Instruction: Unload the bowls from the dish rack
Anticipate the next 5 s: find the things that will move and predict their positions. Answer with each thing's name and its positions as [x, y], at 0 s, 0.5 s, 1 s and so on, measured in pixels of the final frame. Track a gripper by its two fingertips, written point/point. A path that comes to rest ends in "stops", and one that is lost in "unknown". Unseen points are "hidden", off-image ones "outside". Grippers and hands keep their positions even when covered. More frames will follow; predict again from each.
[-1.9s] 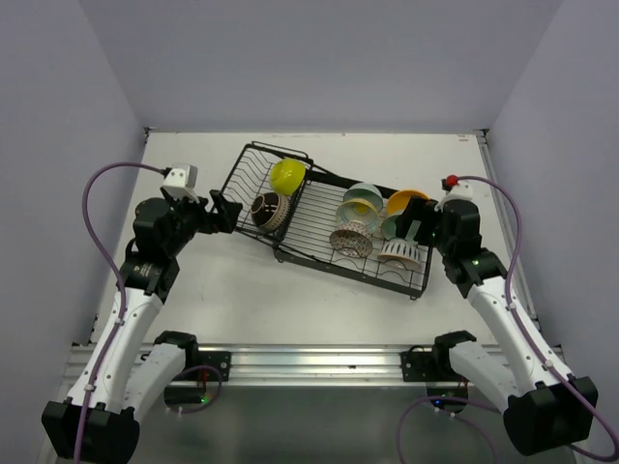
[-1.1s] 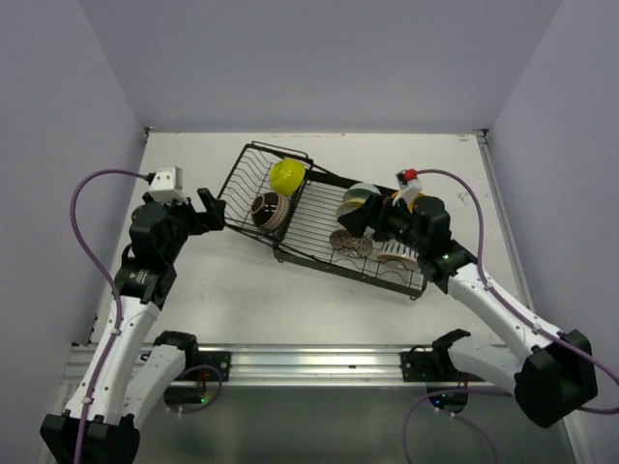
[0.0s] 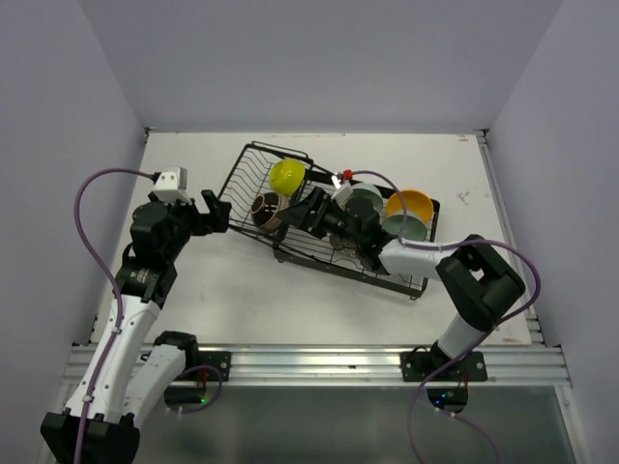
dark brown patterned bowl: [271, 211] [270, 211] [263, 210] [253, 206] stops
robot's left gripper: [195, 203]/[229, 203] [197, 203]/[231, 204] [199, 203]/[233, 204] [201, 203]/[234, 205] [201, 203]/[234, 205] [201, 204]/[235, 205] [212, 207]/[240, 207] [222, 199]/[243, 196] [227, 204]/[244, 201] [232, 208]/[247, 206] [235, 208]/[239, 208]
robot's right gripper: [277, 214]/[291, 221] [272, 208]/[285, 215] [267, 205]/[278, 213] [259, 199]/[267, 205] [248, 199]/[257, 205] [246, 203]/[258, 208] [284, 188]/[300, 187] [323, 219]/[342, 217] [340, 224]/[360, 222] [360, 225]/[378, 225] [360, 229]/[378, 229]

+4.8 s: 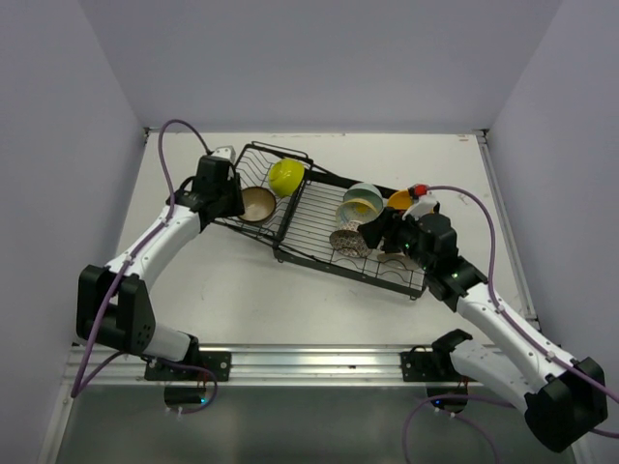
dark brown patterned bowl: [256, 206] [256, 207] [249, 196] [213, 169] [192, 163] [192, 170] [191, 177] stops
robot's left gripper: [234, 208]/[244, 207] [235, 207]/[235, 207] [230, 197]/[230, 197] [200, 170]/[200, 170] [167, 171]/[167, 171] [175, 176]/[175, 176] [172, 187]/[178, 182] [166, 191]/[182, 180] [148, 159]/[179, 142] [192, 181]/[227, 179] [191, 179]/[227, 177]
robot's right gripper: [359, 227]/[377, 227] [361, 229]/[378, 229] [364, 230]/[381, 230] [364, 231]/[383, 231] [365, 233]/[385, 232] [364, 238]/[385, 237] [364, 236]/[386, 235] [362, 236]/[391, 234] [356, 210]/[385, 209] [309, 184]/[329, 191] [288, 176]/[305, 186]

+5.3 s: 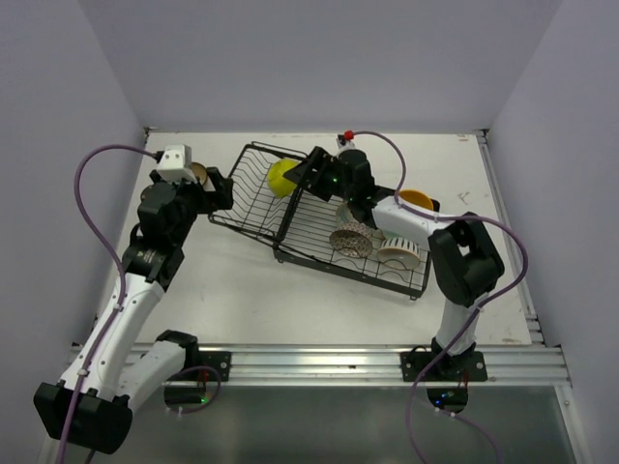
lime green bowl: [284, 177] [281, 174] [280, 173] [278, 172] [273, 171] [267, 169] [263, 171] [265, 167] stops
robot's left gripper: [195, 180]/[231, 179] [196, 181]/[233, 181] [197, 182]/[234, 182] [198, 181]/[235, 182] [200, 181]/[237, 182] [201, 182]/[237, 183] [201, 182]/[238, 183] stops
robot's right gripper: [285, 175]/[302, 185] [283, 171]/[298, 181] [282, 169]/[296, 179] [279, 164]/[291, 173] [275, 164]/[285, 173] [270, 160]/[275, 165] [262, 159]/[265, 163] [258, 159]/[268, 164] [276, 136]/[290, 137] [282, 164]/[296, 162] [278, 164]/[293, 161]

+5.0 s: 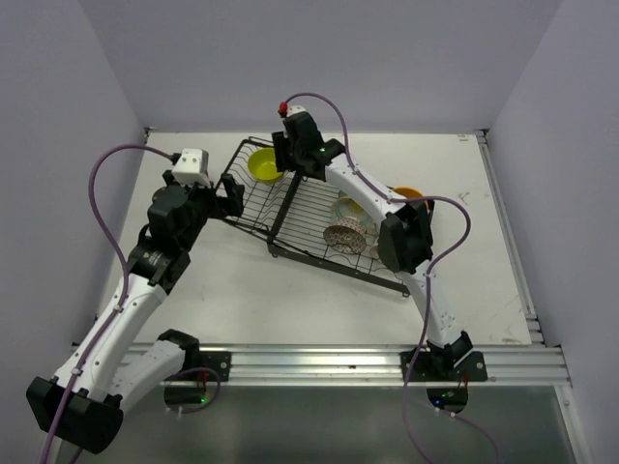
lime green bowl: [267, 165] [267, 165] [265, 169] [268, 169] [277, 169] [276, 190] [274, 204] [273, 211] [259, 202] [235, 189] [181, 165]
robot's left gripper: [206, 182]/[242, 185] [207, 182]/[244, 185] [208, 182]/[244, 186] [206, 183]/[242, 185] [214, 183]/[249, 187] [242, 192]/[272, 197] [248, 192]/[265, 195] [260, 198]/[262, 198] [251, 196]/[253, 196] [216, 187]/[217, 187] [162, 173]/[163, 172]
robot's right gripper: [278, 164]/[292, 161] [280, 163]/[289, 161] [283, 162]/[283, 162] [288, 160]/[288, 160] [302, 166]/[303, 166] [297, 180]/[297, 180] [293, 192]/[294, 192] [296, 199]/[297, 199] [289, 195]/[313, 189] [312, 208]/[340, 202] [350, 231]/[382, 224]

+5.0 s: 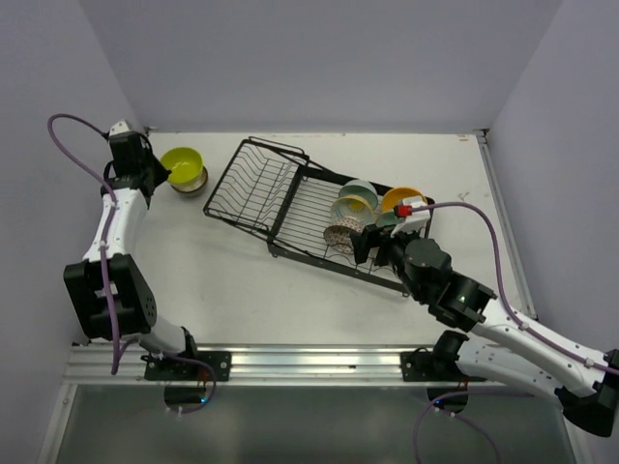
robot's left gripper: [161, 172]/[162, 172] [160, 163]/[161, 163] [164, 176]/[168, 173] [158, 187]/[176, 173] [176, 158]/[208, 147] [219, 184]/[253, 188] [217, 182]/[251, 186] [218, 182]/[252, 187] [219, 183]/[253, 188] [221, 186]/[254, 191] [222, 188]/[255, 192]
robot's right gripper: [352, 233]/[383, 225] [364, 237]/[400, 229] [364, 239]/[400, 231] [364, 240]/[400, 232] [355, 235]/[391, 228] [383, 225]/[418, 228] [387, 242]/[418, 237] [386, 245]/[415, 236] [383, 251]/[408, 236] [391, 252]/[412, 239] [397, 243]/[407, 237]

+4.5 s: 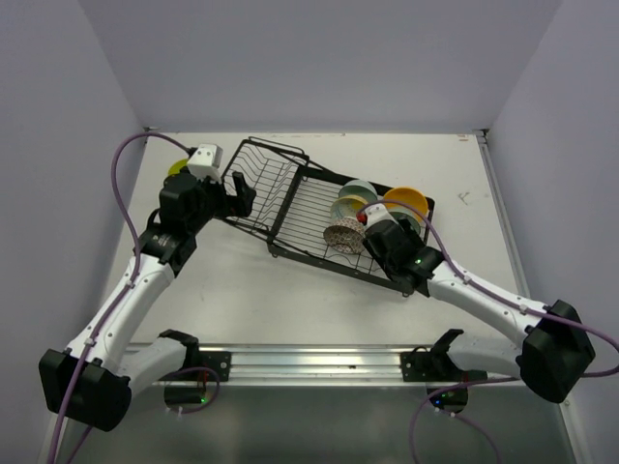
white striped bowl: hidden hidden hidden hidden [398, 240] [393, 230] [348, 223] [306, 219] [293, 221] [289, 222] [279, 217]
robot's left gripper: [221, 186]/[254, 191] [222, 188]/[255, 192] [223, 188]/[256, 193] [223, 188]/[256, 193] [223, 188]/[256, 193] [227, 187]/[260, 193] [258, 189]/[282, 205] [269, 204]/[290, 216] [271, 206]/[280, 210] [276, 211]/[278, 213] [263, 209]/[265, 210]
robot's right gripper: [391, 252]/[412, 239] [397, 243]/[407, 237] [403, 242]/[409, 238] [409, 242]/[414, 239] [417, 236]/[418, 235] [417, 234]/[418, 233] [378, 216]/[378, 216] [317, 207]/[317, 207] [313, 208]/[313, 208] [310, 209]/[311, 209] [294, 210]/[319, 200]

